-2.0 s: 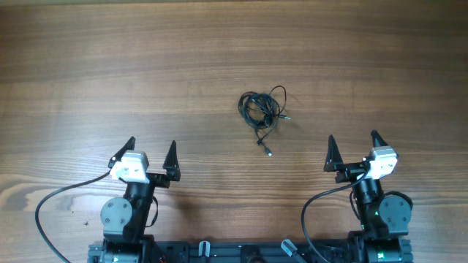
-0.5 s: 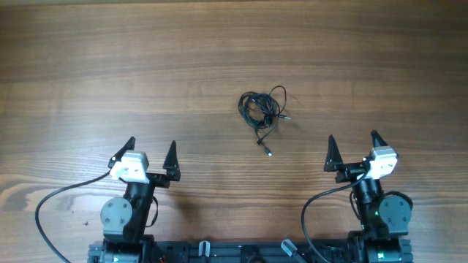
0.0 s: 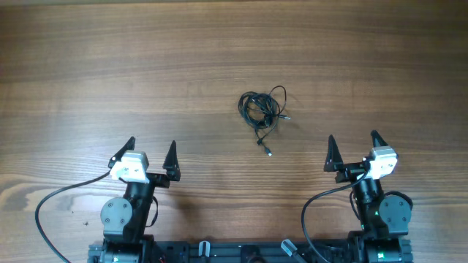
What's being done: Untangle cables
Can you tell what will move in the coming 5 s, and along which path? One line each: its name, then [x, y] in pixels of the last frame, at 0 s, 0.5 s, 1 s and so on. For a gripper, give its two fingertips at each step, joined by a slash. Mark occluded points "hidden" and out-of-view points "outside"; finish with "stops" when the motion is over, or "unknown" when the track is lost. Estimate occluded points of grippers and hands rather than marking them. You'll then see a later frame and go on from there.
thick black USB cable: [259, 111] [259, 111] [259, 111] [259, 111] [260, 113] [264, 117] [267, 121] [262, 124] [258, 125] [263, 127] [256, 126]
thin black cable with silver plug: [266, 110] [266, 110] [266, 110] [266, 110] [268, 112] [271, 119] [275, 126] [266, 134] [261, 141] [260, 142] [253, 139]
thin black cable with black plugs: [263, 115] [263, 115] [263, 115] [263, 115] [265, 115] [269, 113] [273, 111] [274, 116] [274, 122] [276, 125] [273, 128]
robot's left gripper: [134, 138]/[173, 142] [138, 145]/[174, 144] [149, 145]/[183, 137] [167, 106]/[196, 96] [231, 113]/[254, 113] [258, 108]/[258, 108] [258, 107]/[258, 107] [208, 111]/[211, 110] [226, 112]/[238, 110] [260, 137]/[271, 136] [256, 137]/[262, 135]
robot's right gripper: [331, 136]/[371, 132] [331, 138]/[369, 136] [331, 121]/[369, 124] [326, 118]/[363, 121] [326, 118]/[363, 121] [319, 108]/[353, 113] [283, 98]/[300, 103] [298, 116]/[299, 116] [300, 120]/[301, 120] [301, 123]/[301, 123] [301, 125]/[301, 125]

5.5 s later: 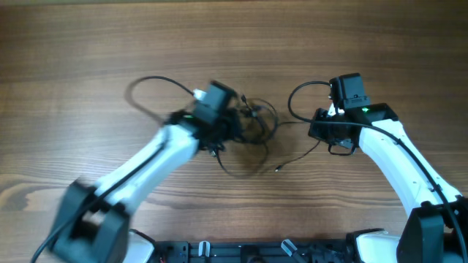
thick black USB cable: [249, 124] [256, 104] [256, 104] [253, 106] [248, 109] [241, 113] [226, 109] [215, 106] [214, 109] [215, 114] [217, 117]
thin black cable with silver plug: [247, 137] [241, 112] [241, 112] [240, 112] [234, 115] [228, 120] [212, 124] [199, 126] stops
thin black cable with black plugs: [270, 130] [273, 105] [273, 107] [273, 108] [273, 111] [271, 113] [257, 115] [243, 115] [239, 117] [238, 119] [237, 122]
robot's left gripper: [238, 132]/[238, 131] [194, 106]/[194, 106] [191, 127]/[199, 123] [190, 130]/[198, 126] [204, 128]/[212, 125] [210, 113]/[232, 116] [232, 123]/[232, 123] [203, 102]/[203, 102] [215, 96]/[215, 96] [214, 122]/[214, 122] [219, 120]/[219, 120]
robot's right gripper: [316, 131]/[316, 131] [297, 111]/[312, 116] [280, 84]/[300, 81] [273, 100]/[278, 100] [243, 96]/[243, 96] [242, 87]/[242, 88] [245, 90]/[245, 90] [239, 94]/[247, 96] [241, 109]/[242, 109] [243, 107]/[254, 110] [229, 118]/[229, 118]

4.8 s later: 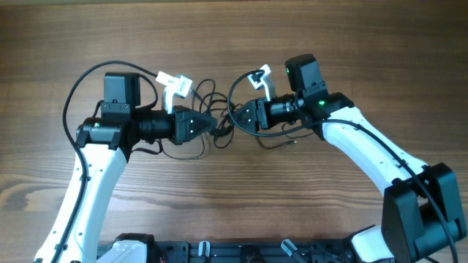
thick black USB cable: [216, 117] [218, 120] [225, 119] [225, 120] [227, 121] [230, 121] [230, 121] [232, 121] [227, 119] [224, 120] [228, 122]
thin black cable with silver plug: [200, 129] [203, 131] [207, 131] [207, 131] [209, 133] stops
thin black cable with black plugs: [237, 121] [233, 129] [234, 131] stops
robot's left gripper: [215, 121]/[215, 121] [185, 111]/[191, 110] [213, 123]/[218, 120] [217, 140]/[225, 134] [201, 119]/[202, 118] [197, 126]/[201, 121] [224, 137]/[233, 129] [237, 133]/[245, 125] [235, 129]/[235, 129] [174, 118]/[179, 102] [209, 134]/[219, 126]
robot's right gripper: [229, 120]/[236, 117] [239, 119]/[239, 119] [248, 119]/[248, 119] [248, 119]/[248, 119] [258, 126]/[259, 126] [269, 124]/[270, 124] stops

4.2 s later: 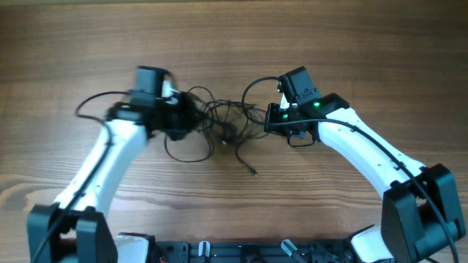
thick black USB cable: [222, 118] [226, 121] [230, 123] [231, 124] [231, 124] [231, 124] [231, 124] [231, 124] [230, 124] [229, 120] [235, 105]
thin black cable with silver plug: [208, 132] [210, 133] [211, 133] [212, 133] [212, 133] [212, 133] [212, 133] [212, 133] [211, 133] [214, 131] [226, 121]
thin black cable with black plugs: [234, 130] [236, 131] [238, 132] [239, 132] [240, 132] [240, 132] [240, 132] [241, 132] [237, 132] [237, 127] [240, 107]
robot's left gripper: [205, 116]/[205, 116] [201, 128]/[208, 118] [207, 129]/[217, 121] [217, 127]/[221, 122] [225, 133]/[228, 129] [217, 125]/[217, 125] [200, 126]/[207, 115] [236, 134]/[237, 134] [167, 103]/[168, 101] [182, 129]/[193, 117] [211, 137]/[224, 129]
robot's right gripper: [269, 125]/[269, 125] [268, 126]/[269, 126] [269, 126]/[269, 126] [269, 126]/[269, 126] [269, 126]/[269, 126] [269, 127]/[269, 127] [269, 127]/[270, 127] [269, 127]/[270, 127] [269, 127]/[270, 127] [252, 120]/[252, 120] [242, 71]/[242, 71]

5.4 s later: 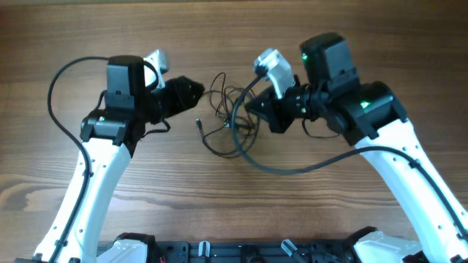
thick black USB cable: [234, 115] [266, 103] [298, 91] [331, 102] [326, 115] [338, 116] [312, 88] [330, 98] [365, 116] [381, 115] [395, 115]
thin black cable with silver plug: [225, 127] [222, 153] [218, 179] [227, 168] [227, 168] [227, 168] [235, 157] [246, 145] stops
thin black cable with black plugs: [234, 111] [239, 138] [245, 164] [254, 170] stops
robot's left gripper: [188, 95]/[202, 89] [231, 120]/[243, 114] [166, 132]/[166, 131] [181, 135]/[181, 135] [194, 136]/[194, 135] [194, 136]/[194, 135] [194, 136]/[194, 136] [194, 137]/[194, 137] [194, 137]/[194, 137] [194, 137]/[194, 137] [221, 156]/[237, 153]
robot's right gripper: [247, 106]/[248, 106] [226, 96]/[226, 96] [408, 40]/[409, 40] [423, 56]/[444, 80] [301, 107]/[326, 119] [278, 122]/[288, 127] [264, 109]/[264, 109] [302, 69]/[303, 69] [447, 71]/[447, 71] [403, 72]/[436, 96] [299, 119]/[330, 124]

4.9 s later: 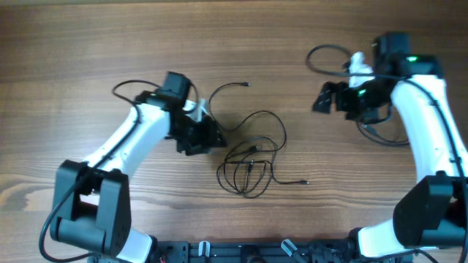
thin black cable with silver plug: [249, 142] [248, 146] [245, 146] [240, 144] [239, 98] [236, 68] [242, 72] [257, 79] [361, 80] [363, 107] [355, 130]
thin black cable with black plugs: [256, 170] [256, 172] [256, 174] [255, 173] [251, 141] [249, 117] [248, 116] [247, 119] [255, 118] [263, 117] [266, 116]
robot's left gripper: [210, 149]/[224, 144] [233, 165]/[244, 163] [234, 164]/[234, 164] [199, 152]/[211, 145] [197, 155]/[213, 147] [215, 135]/[232, 126] [221, 106]/[233, 90] [205, 138]/[219, 121] [192, 143]/[209, 128] [192, 144]/[209, 128] [199, 136]/[218, 118]
robot's right gripper: [315, 108]/[346, 116] [263, 133]/[293, 142] [251, 151]/[275, 162] [257, 154]/[267, 160] [246, 70]/[246, 70] [242, 30]/[242, 31] [223, 4]/[223, 4] [286, 41]/[286, 41] outside outside [362, 80]/[396, 98]

